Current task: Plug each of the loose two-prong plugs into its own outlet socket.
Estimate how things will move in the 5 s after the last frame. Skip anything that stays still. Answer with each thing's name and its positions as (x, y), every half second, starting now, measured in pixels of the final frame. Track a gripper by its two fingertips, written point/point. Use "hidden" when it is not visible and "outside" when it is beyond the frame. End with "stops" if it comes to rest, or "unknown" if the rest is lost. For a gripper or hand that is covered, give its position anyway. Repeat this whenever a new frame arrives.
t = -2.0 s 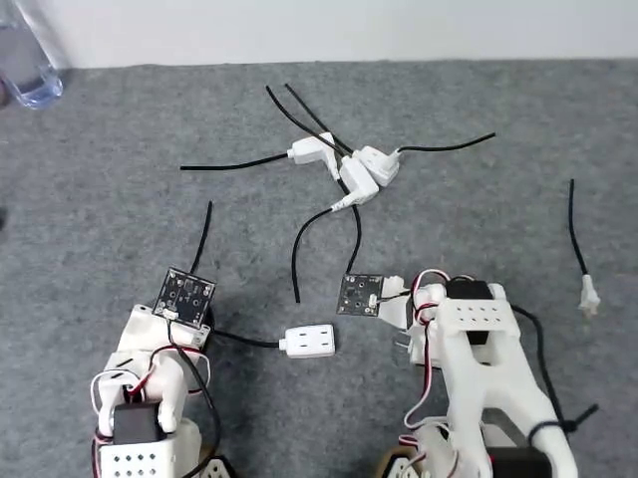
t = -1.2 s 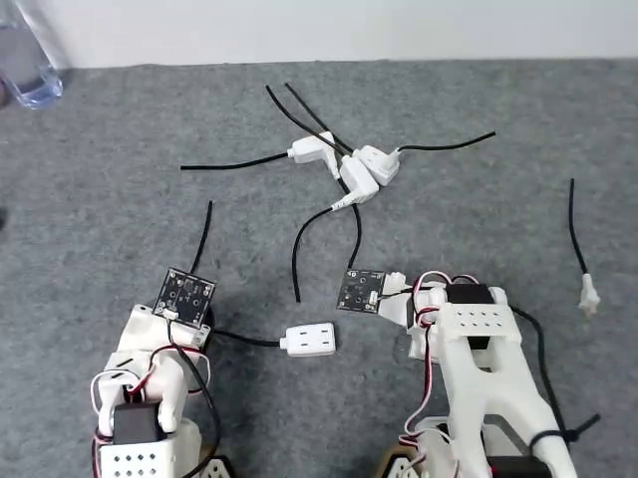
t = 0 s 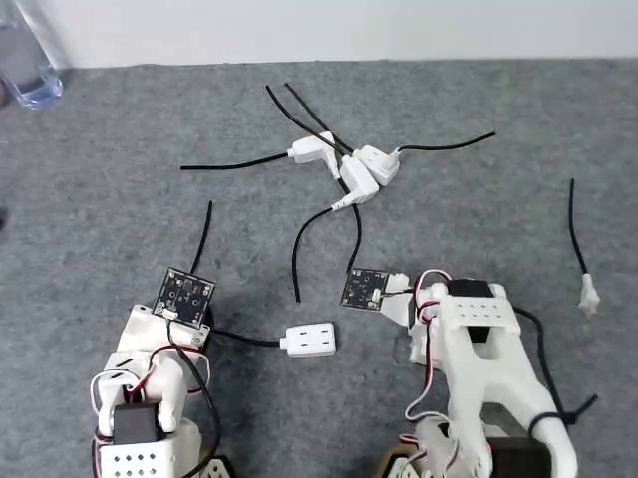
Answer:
white two-prong plug with black cord: (421, 346) (421, 346) (421, 346) (421, 346) (421, 346) (421, 346) (421, 346) (421, 346) (421, 344) (422, 333) (418, 315)
left gripper: (182, 305)/(208, 310) (182, 305)/(208, 310) (182, 305)/(208, 310) (182, 305)/(208, 310) (182, 305)/(208, 310) (182, 305)/(208, 310) (182, 305)/(208, 310) (183, 309)/(209, 314) (183, 310)/(209, 315) (172, 306)/(199, 309) (150, 292)/(179, 291)
right gripper: (424, 354)/(426, 328) (424, 351)/(426, 325) (422, 352)/(424, 327) (420, 351)/(423, 327) (419, 350)/(423, 327) (417, 348)/(424, 328) (416, 348)/(424, 330) (415, 348)/(422, 334) (416, 346)/(422, 333) (416, 336)/(423, 323) (412, 319)/(418, 306)

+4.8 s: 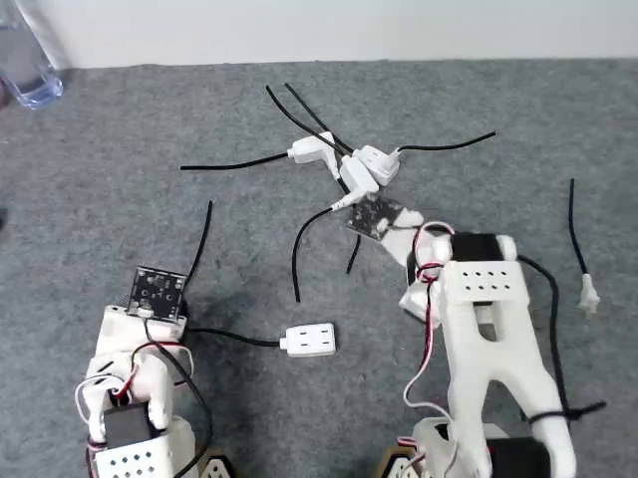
white two-prong plug with black cord: (423, 320) (410, 309) (398, 298) hidden hidden hidden (339, 279) (340, 279) (348, 284) stops
left gripper: (155, 300)/(182, 301) (142, 279)/(173, 276) (130, 259)/(163, 252) (207, 251)/(227, 246) (273, 246)/(281, 244) (292, 256)/(300, 256) (311, 267)/(319, 267) (319, 269)/(327, 271) stops
right gripper: (416, 323)/(423, 310) (406, 314)/(411, 300) (397, 305)/(400, 290) (387, 304)/(392, 289) (375, 301)/(382, 287) (356, 294)/(362, 276) (337, 288)/(342, 266) (332, 285)/(337, 261) (340, 292)/(347, 266) stops

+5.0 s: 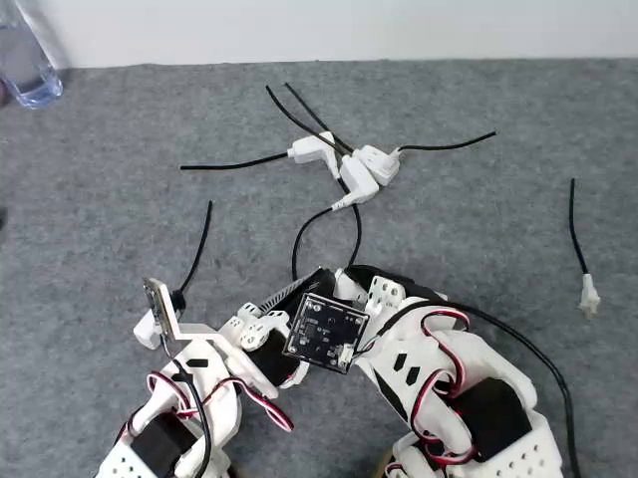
left gripper: (320, 267)/(328, 270) (316, 265)/(324, 267) (316, 265)/(324, 267) (316, 265)/(324, 267) (291, 265)/(299, 267) (176, 276)/(185, 274) (129, 303)/(138, 301) (126, 341)/(135, 341) stops
right gripper: (343, 296)/(350, 269) (340, 301)/(354, 271) (340, 301)/(354, 271) (340, 301)/(354, 271) (340, 297)/(353, 268) (343, 284)/(354, 260) (345, 278)/(351, 258) (347, 276)/(347, 260) (334, 311)/(330, 297) (337, 334)/(331, 320) (335, 336)/(329, 322)

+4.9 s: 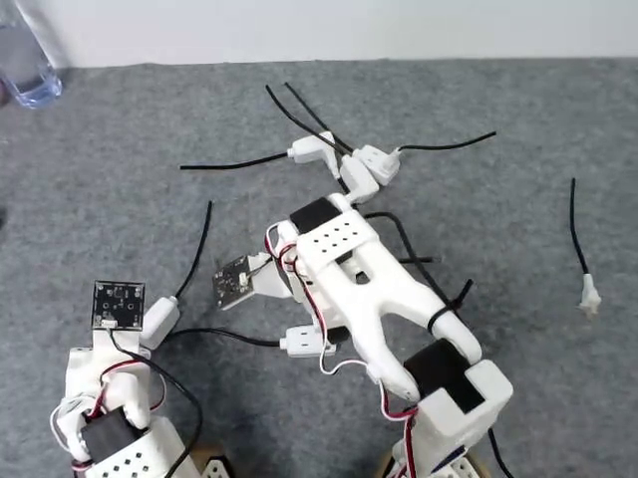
left gripper: (126, 341)/(135, 341) (126, 341)/(135, 341) (125, 339)/(134, 338) (127, 333)/(136, 332) (140, 318)/(149, 317) stops
right gripper: (335, 336)/(329, 322) (335, 336)/(329, 322) (365, 329)/(361, 315) (407, 325)/(406, 310) (410, 345)/(411, 330) (411, 341)/(412, 326) (412, 338)/(413, 323) (412, 336)/(413, 321) (411, 340)/(412, 323) (414, 340)/(415, 317) (417, 347)/(413, 318)

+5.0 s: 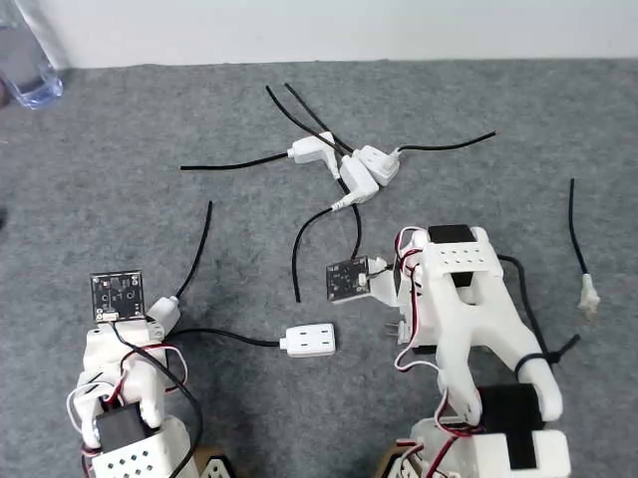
right gripper: (417, 347)/(413, 318) (416, 347)/(411, 318) (415, 347)/(410, 318) (411, 348)/(405, 320) (407, 350)/(400, 322) (407, 350)/(400, 322) (407, 352)/(400, 323) (413, 349)/(407, 321) (414, 347)/(409, 319) (413, 348)/(408, 320) (412, 352)/(408, 326)

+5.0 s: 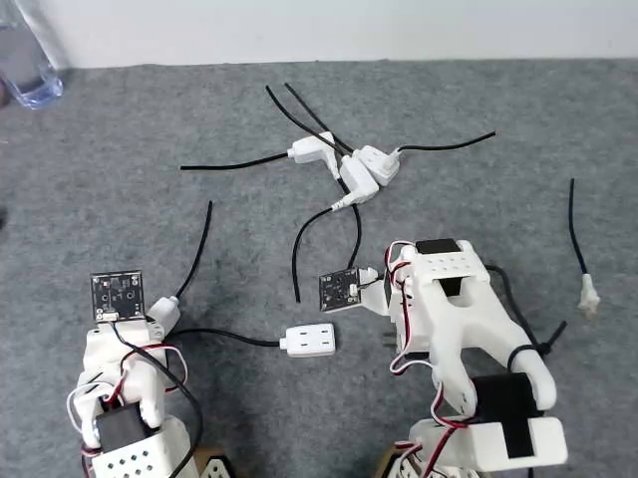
white two-prong plug with black cord: (410, 339) (409, 339) (409, 340) hidden hidden hidden hidden hidden (361, 293) hidden (367, 286)
left gripper: (140, 318)/(149, 317) (140, 318)/(149, 317) (140, 318)/(149, 317) (142, 323)/(151, 322) (140, 318)/(149, 317) (168, 289)/(176, 289) (209, 258)/(218, 259) (240, 238)/(248, 237) (268, 237)/(277, 238) (304, 255)/(313, 258) (333, 287)/(341, 291)
right gripper: (412, 352)/(408, 326) (408, 350)/(404, 330) (408, 349)/(404, 332) (405, 349)/(401, 334) (402, 350)/(398, 335) (401, 336)/(400, 321) (399, 320)/(402, 305) (387, 307)/(393, 293) (366, 300)/(374, 286) (352, 292)/(361, 275) (355, 290)/(366, 270)

